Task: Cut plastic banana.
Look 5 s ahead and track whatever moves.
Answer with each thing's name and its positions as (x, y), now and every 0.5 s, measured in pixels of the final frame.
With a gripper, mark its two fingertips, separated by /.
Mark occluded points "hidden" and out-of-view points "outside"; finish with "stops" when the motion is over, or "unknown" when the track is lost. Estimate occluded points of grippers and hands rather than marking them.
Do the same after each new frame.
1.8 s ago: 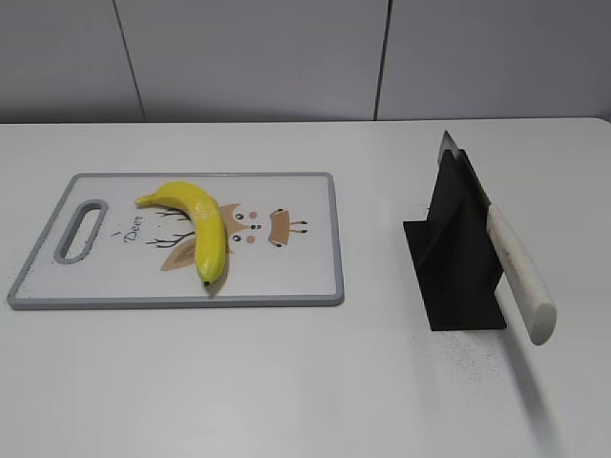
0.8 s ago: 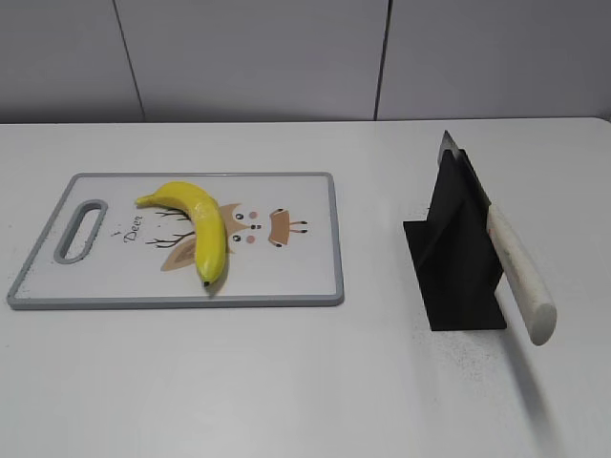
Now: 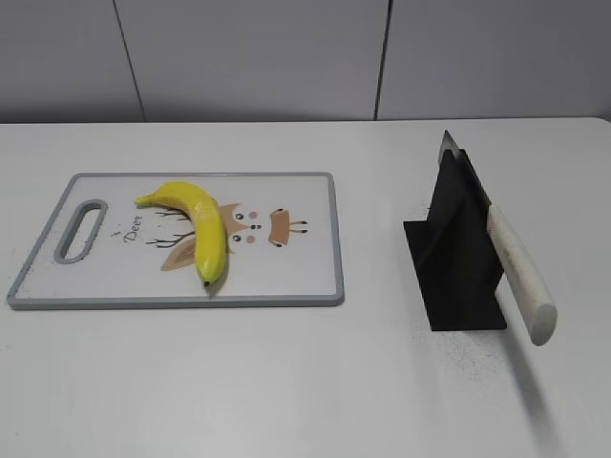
knife with white handle: (493, 224) (493, 224) (493, 224) (493, 224) (493, 224) (493, 224) (500, 212) (510, 197) (505, 150) (489, 76) (473, 2)
robot's right gripper: outside outside outside outside (547, 264)/(603, 263) (498, 292)/(550, 294) (504, 305)/(523, 307) (513, 284)/(532, 286) (555, 232)/(575, 233) (562, 133)/(576, 126) (502, 35)/(509, 24)

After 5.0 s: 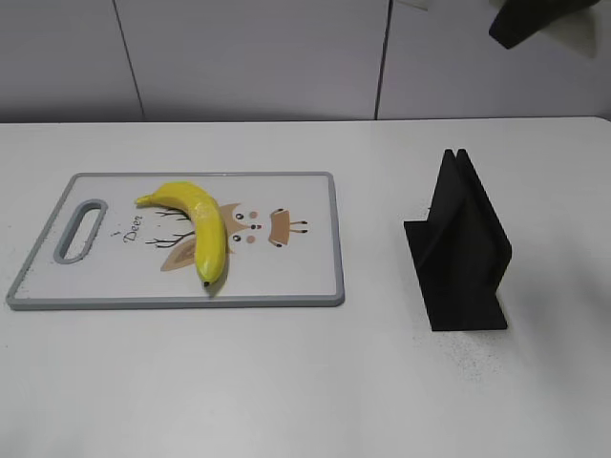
knife with white handle: (473, 2) (339, 47) (243, 131) (241, 129) (240, 144) (242, 183) (243, 195) (245, 177) (239, 122) (239, 90) (284, 0)
robot's left gripper: outside outside (71, 18)/(75, 69) (139, 105)/(139, 149) (149, 139)/(149, 141) (167, 180)/(167, 181) (185, 219)/(185, 221) (178, 203)/(178, 205) (152, 125)/(152, 136) (81, 10)/(113, 67) outside
robot's right gripper: (502, 35)/(509, 24) (431, 82)/(431, 70) (343, 146)/(341, 135) (333, 145)/(331, 134) (327, 147)/(326, 136) (324, 180)/(323, 170) (331, 220)/(330, 210) (331, 202)/(331, 192) (329, 142)/(328, 131) (331, 113)/(331, 103) (338, 40)/(346, 32)

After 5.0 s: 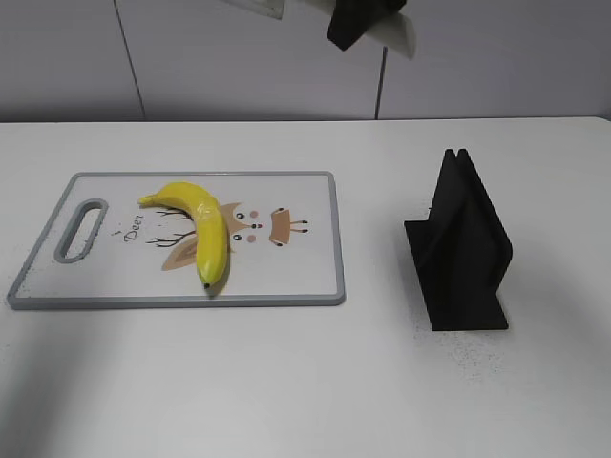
knife with white handle: (284, 0) (392, 0) (469, 57) (514, 140) (529, 174) (526, 174) (505, 194) (497, 214) (493, 215) (489, 215) (488, 216)
robot's right gripper: (338, 40)/(346, 32) (393, 10)/(409, 7) (489, 112)/(509, 110) (536, 210)/(557, 209) (551, 248)/(572, 248) (541, 241)/(561, 242) (517, 261)/(537, 261) (508, 279)/(528, 279) (491, 276)/(537, 276) (484, 215)/(558, 212) outside

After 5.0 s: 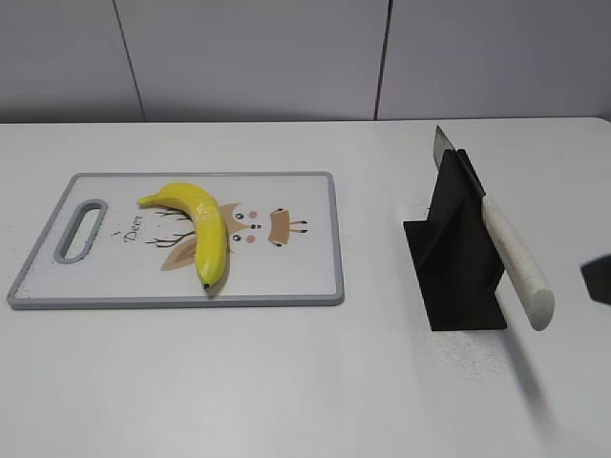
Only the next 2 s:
robot's right gripper: (606, 288)/outside outside stops

